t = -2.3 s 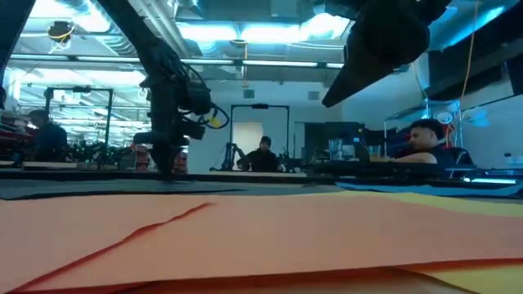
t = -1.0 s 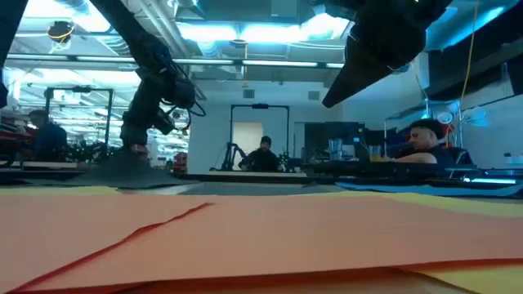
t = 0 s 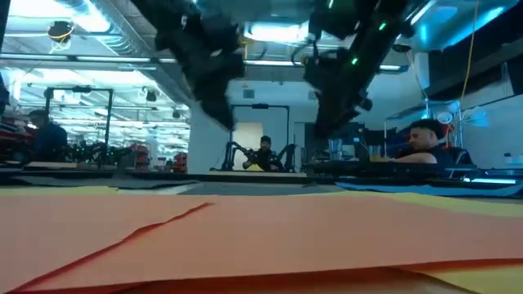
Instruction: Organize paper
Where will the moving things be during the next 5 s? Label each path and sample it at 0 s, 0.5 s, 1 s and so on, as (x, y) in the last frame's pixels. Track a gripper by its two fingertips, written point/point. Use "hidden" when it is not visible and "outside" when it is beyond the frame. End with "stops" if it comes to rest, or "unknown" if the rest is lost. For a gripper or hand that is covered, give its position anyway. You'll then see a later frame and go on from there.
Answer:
dark gray paper sheet: (260, 190) (260, 190) (260, 190) (263, 178) (260, 153) (251, 144) (239, 140) (174, 132) (129, 148) (121, 161) (119, 168)
yellow paper sheet: (396, 226) (396, 226) (396, 226) (396, 219) (396, 208) (396, 211) (396, 219) (396, 226) stops
left gripper: (230, 131)/(234, 128) (222, 131)/(226, 129) (186, 144)/(190, 142) (177, 140)/(195, 135) (186, 114)/(224, 109) (196, 106)/(224, 104) (202, 96)/(207, 94) (163, 68)/(168, 67) (143, 97)/(148, 96) (136, 126)/(141, 126) (135, 141)/(139, 140)
right gripper: (316, 136)/(322, 139) (316, 164)/(330, 164) (312, 183)/(326, 181) (307, 153)/(313, 153) (295, 91)/(299, 94) (284, 73)/(288, 77) (282, 69)/(288, 56) (283, 63)/(289, 25) (284, 66)/(290, 26) (286, 72)/(293, 28) (291, 80)/(297, 31)

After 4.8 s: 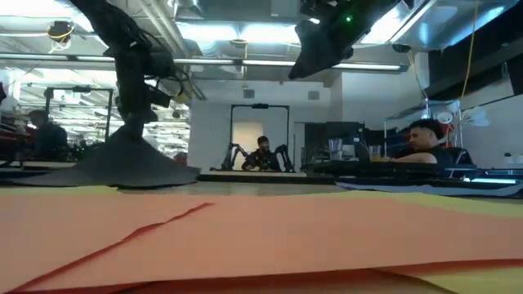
dark gray paper sheet: (119, 166) (118, 172) (110, 181) (110, 181) (120, 175) (110, 179) (106, 181) stops
orange paper sheet: (290, 234) (290, 234) (290, 234) (290, 234) (290, 234) (290, 234) (290, 234) (290, 234) (290, 234) (290, 234) (300, 223)
left gripper: (132, 137)/(137, 137) (138, 146)/(142, 145) (159, 124)/(168, 118) (161, 178)/(167, 176) (163, 185)/(169, 184) (165, 151)/(173, 148) (168, 166)/(176, 163) (145, 176)/(153, 172) (104, 162)/(115, 155) (62, 148)/(76, 138) (67, 122)/(75, 117)
right gripper: (289, 78)/(296, 29) (293, 82)/(300, 34) (342, 136)/(347, 140) (326, 123)/(332, 127) (326, 123)/(332, 127) (341, 155)/(349, 159) (329, 162)/(338, 166) (297, 166)/(306, 171) (263, 179)/(273, 185) (230, 193)/(241, 199) (220, 196)/(230, 200)

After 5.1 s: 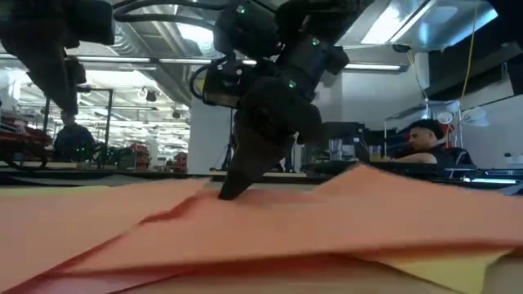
orange paper sheet: (302, 220) (319, 168) (261, 110) (265, 135) (267, 158) (269, 171) (275, 181) (277, 188) (278, 191) (274, 190) (265, 188)
orange paper sheet: (67, 224) (74, 207) (65, 229) stops
left gripper: (70, 116)/(77, 113) (78, 115)/(84, 113) (128, 100)/(134, 91) (171, 130)/(188, 125) (208, 158)/(232, 157) (221, 179)/(231, 177) (220, 174)/(231, 173) (219, 135)/(228, 130) (213, 124)/(221, 117) (207, 132)/(215, 122) (205, 135)/(214, 125)
right gripper: (219, 196)/(229, 200) (245, 135)/(251, 139) (290, 96)/(293, 100) (297, 124)/(302, 127) (302, 148)/(308, 149) (298, 158)/(310, 157) (298, 163)/(310, 164) (292, 170)/(301, 173) (300, 182)/(306, 186) (302, 186)/(307, 189) (294, 183)/(299, 186)

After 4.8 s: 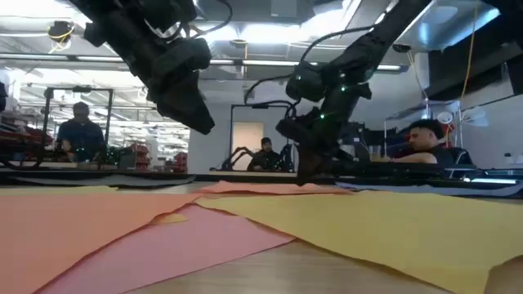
orange paper sheet: (268, 189) (260, 188) stops
orange paper sheet: (65, 229) (65, 229) (65, 229) (65, 229) (65, 229) (65, 229) (65, 229) (60, 225) (78, 219) (217, 166) (259, 156)
left gripper: (205, 135)/(214, 125) (204, 135)/(213, 126) (188, 141)/(193, 134) (115, 153)/(124, 147) (108, 150)/(117, 146) (114, 148)/(123, 144) (114, 148)/(123, 144) (118, 147)/(125, 144) (132, 148)/(138, 144) (151, 137)/(157, 132) (165, 137)/(171, 132)
right gripper: (297, 182)/(302, 185) (289, 184)/(294, 187) (294, 171)/(300, 173) (234, 130)/(241, 136) (194, 154)/(217, 168) (179, 180)/(208, 197) (176, 186)/(203, 197) (185, 196)/(199, 199) (180, 147)/(186, 149) (263, 106)/(269, 108) (276, 100)/(280, 101)

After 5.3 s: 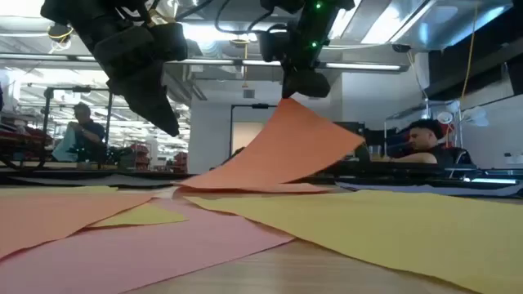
orange paper sheet: (257, 188) (257, 188) (257, 188) (257, 188) (257, 188) (257, 188) (241, 187) (229, 187) stops
orange paper sheet: (282, 150) (279, 146) (285, 154) (310, 164) (328, 162) (345, 164) (311, 170) (276, 174) (275, 183) (274, 191) (274, 189)
left gripper: (173, 137)/(179, 132) (168, 142)/(173, 137) (172, 145)/(178, 141) (181, 145)/(187, 142) (185, 142)/(192, 138) (186, 140)/(194, 135) (185, 140)/(193, 134) (178, 148)/(185, 144) (166, 164)/(174, 161) (154, 179)/(163, 178) (174, 174)/(179, 172)
right gripper: (283, 97)/(287, 98) (271, 91)/(276, 91) (275, 102)/(279, 102) (310, 115)/(315, 115) (349, 114)/(354, 114) (355, 110)/(359, 110) (341, 113)/(346, 113) (339, 125)/(345, 125) (350, 142)/(356, 142) (361, 159)/(367, 159) (360, 158)/(365, 159)

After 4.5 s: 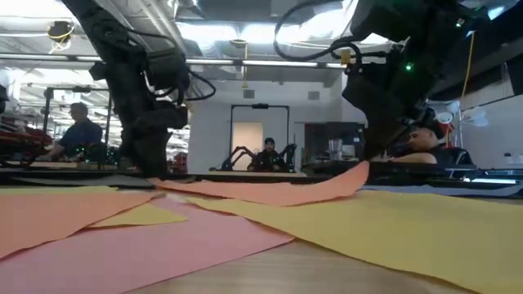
orange paper sheet: (229, 187) (229, 187) (233, 188) (233, 188) (233, 188) (233, 188) (236, 188) (238, 188) (240, 188) (243, 188) (248, 188)
orange paper sheet: (274, 191) (274, 189) (227, 171) (214, 177) (224, 184) (229, 187) (232, 186) (231, 185) (231, 185) (234, 185) (240, 185)
left gripper: (154, 180)/(163, 179) (175, 174)/(180, 171) (214, 130)/(218, 127) (214, 141)/(218, 139) (225, 138)/(230, 135) (209, 160)/(214, 157) (227, 183)/(232, 180) (212, 183)/(217, 180) (188, 176)/(194, 175) (190, 175)/(196, 174) (210, 176)/(215, 174)
right gripper: (361, 159)/(368, 160) (360, 158)/(365, 159) (323, 158)/(333, 160) (312, 165)/(326, 166) (303, 160)/(311, 163) (315, 174)/(325, 176) (311, 186)/(318, 189) (316, 185)/(322, 188) (323, 180)/(329, 183) (328, 180)/(334, 184) (332, 185)/(338, 188)

